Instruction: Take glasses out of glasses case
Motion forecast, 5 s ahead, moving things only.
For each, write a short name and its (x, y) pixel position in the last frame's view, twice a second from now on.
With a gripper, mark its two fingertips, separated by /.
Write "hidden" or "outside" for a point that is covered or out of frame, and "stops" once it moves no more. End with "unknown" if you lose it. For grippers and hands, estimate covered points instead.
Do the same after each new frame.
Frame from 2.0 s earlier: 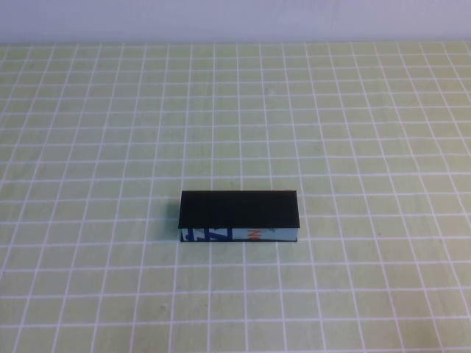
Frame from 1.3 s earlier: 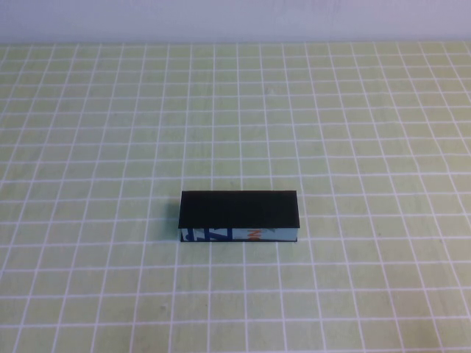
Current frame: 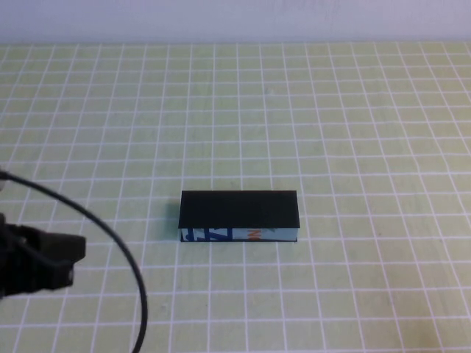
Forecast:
robot's left gripper: (75, 248)/(75, 248) (164, 150)/(164, 150) (218, 153)/(218, 153) (221, 180)/(221, 180) (217, 186)/(217, 186) stops
robot's right gripper: outside outside outside outside outside outside (314, 190)/(314, 190) (251, 243)/(256, 233) (237, 227)/(244, 205) (236, 228)/(243, 206) (235, 216)/(237, 210)

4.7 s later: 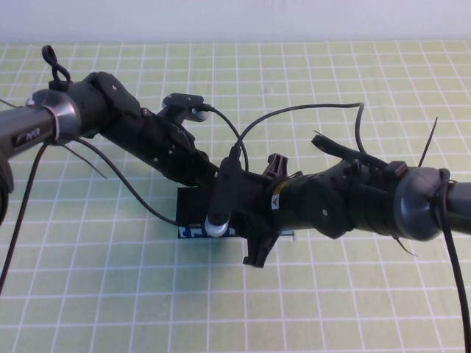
robot's left gripper: (217, 186)/(217, 186) (216, 177)/(216, 177) (165, 125)/(165, 125) (175, 197)/(175, 197) (183, 194)/(183, 194) (195, 199)/(195, 199) (193, 203)/(193, 203) stops
robot's right gripper: (236, 226)/(241, 206) (234, 203)/(235, 201) (236, 200)/(236, 198) (235, 194)/(236, 193) (235, 194)/(235, 193) (234, 194)/(234, 193) (222, 180)/(231, 168) (228, 225)/(229, 224) (235, 170)/(235, 170) (246, 176)/(246, 176) (247, 177)/(247, 177)

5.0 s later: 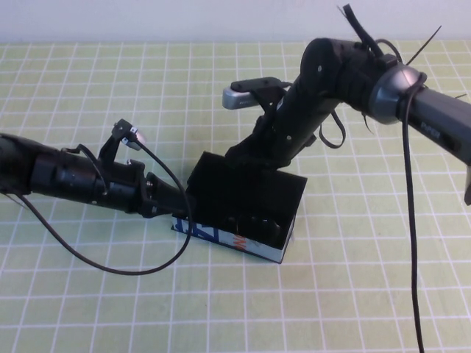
black-framed glasses: (237, 223) (237, 223) (237, 223) (237, 223) (238, 221) (239, 218) (239, 217) (238, 217) (240, 196) (296, 143) (344, 165)
robot's left gripper: (194, 206)/(194, 206) (183, 186)/(183, 186) (173, 182)/(173, 182) (173, 182)/(173, 182) (173, 182)/(173, 182) (173, 181)/(173, 181) (173, 181)/(173, 181) (173, 181)/(173, 181) (174, 181)/(174, 181) (176, 175)/(176, 175) (174, 162)/(174, 162)
robot's right gripper: (247, 177)/(247, 177) (213, 184)/(213, 184) (225, 217)/(231, 207) (222, 220)/(230, 204) (225, 216)/(233, 200) (229, 220)/(237, 205) (233, 218)/(236, 212) (233, 218)/(234, 216) (233, 197)/(234, 196) (255, 133)/(257, 132) (372, 169)/(374, 169)

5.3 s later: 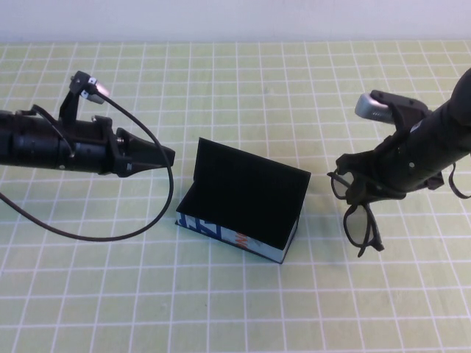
black-framed glasses: (355, 212) (347, 226) stops
robot's left gripper: (173, 158)/(173, 158) (172, 160)/(172, 160) (155, 89)/(155, 89) (98, 112)/(98, 112) outside outside outside stops
robot's right gripper: (350, 200)/(352, 200) (339, 214)/(358, 217) (398, 206)/(401, 206) outside outside outside outside outside outside outside outside

